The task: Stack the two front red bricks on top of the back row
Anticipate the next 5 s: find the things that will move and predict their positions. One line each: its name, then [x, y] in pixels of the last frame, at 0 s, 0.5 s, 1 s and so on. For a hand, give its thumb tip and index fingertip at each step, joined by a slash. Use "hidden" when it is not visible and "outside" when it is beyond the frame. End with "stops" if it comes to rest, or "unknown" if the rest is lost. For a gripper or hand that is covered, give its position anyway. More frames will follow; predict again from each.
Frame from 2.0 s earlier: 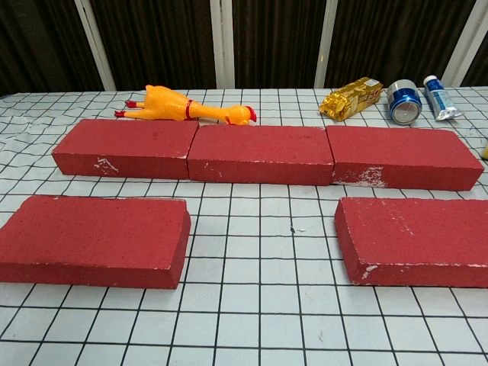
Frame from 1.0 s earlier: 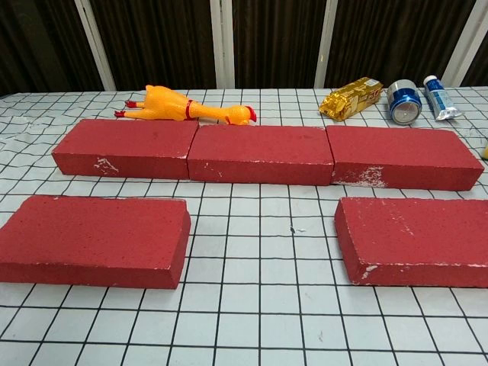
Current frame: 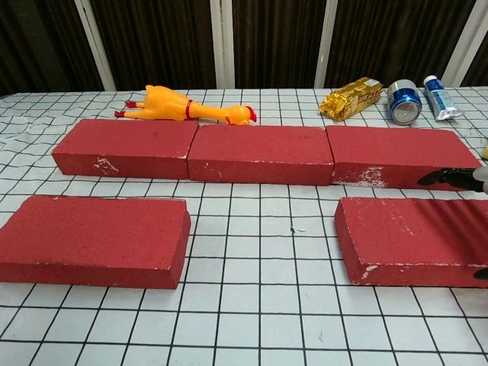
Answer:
chipped red brick: [438, 241] [438, 241] [437, 236] [432, 208] [420, 133] [369, 120] [348, 115] [347, 120] [345, 126] [344, 131] [344, 132]
right robot hand: [475, 275]/[419, 182] [467, 271]/[414, 185] [470, 269]/[416, 189] [469, 240]/[418, 165] [457, 161]/[416, 93] [389, 140]/[362, 85] [361, 131]/[341, 83] [359, 136]/[339, 89] [357, 142]/[336, 97] [355, 147]/[336, 103] [355, 149]/[337, 104]

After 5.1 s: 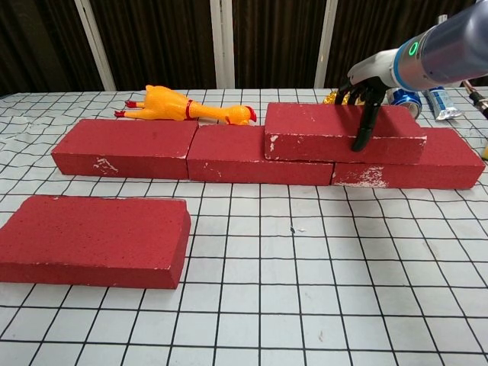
left robot hand: outside outside outside outside outside outside outside outside outside [0, 234]/[41, 156] [12, 259]/[79, 176]
right robot hand: [355, 149]/[337, 104] [355, 150]/[337, 104] [357, 150]/[338, 105] [356, 150]/[336, 104] [355, 149]/[335, 102] [358, 129]/[338, 77] [455, 107]/[425, 37] outside outside outside outside

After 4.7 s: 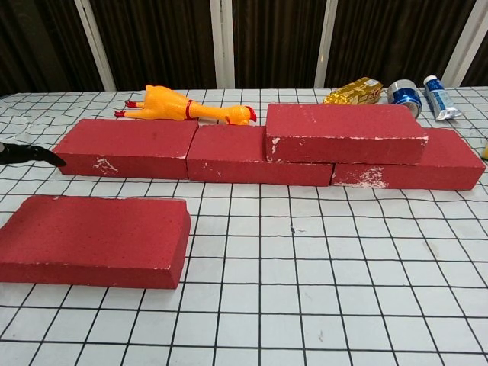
smooth red brick: [88, 241] [88, 241] [90, 240] [92, 238] [95, 217] [101, 157] [113, 108] [126, 102] [148, 110] [161, 116] [173, 121]
left robot hand: [0, 244]/[64, 164] [20, 268]/[89, 185] [39, 269]/[104, 188] [50, 268]/[113, 190] [58, 244]/[111, 173] [65, 182]/[112, 116] [81, 128]/[118, 72] [99, 121]/[128, 68] [122, 128]/[150, 77] [137, 134]/[165, 86] [149, 138]/[178, 91]

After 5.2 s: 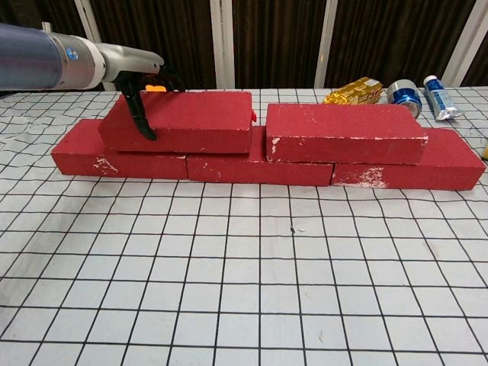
smooth red brick: [178, 122] [184, 123] [188, 125] [190, 126] stops
left robot hand: [154, 139]/[183, 92] [160, 139]/[188, 92] [164, 141]/[191, 94] [166, 142]/[194, 96] [165, 142]/[194, 97] [166, 144]/[195, 99] [167, 144]/[196, 97] [168, 145]/[196, 97] [161, 124]/[190, 65] [69, 92]/[104, 30] [25, 117]/[61, 58]

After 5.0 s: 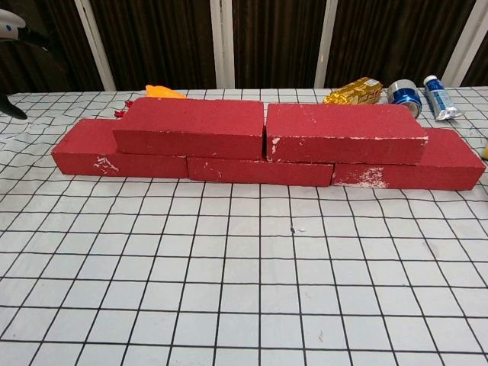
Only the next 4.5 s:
left robot hand: [25, 117]/[61, 58] [47, 148]/[83, 105] [67, 158]/[103, 113] [72, 162]/[110, 119] [82, 165]/[118, 120] [88, 167]/[123, 122] [77, 156]/[108, 109] [55, 142]/[84, 86] outside outside

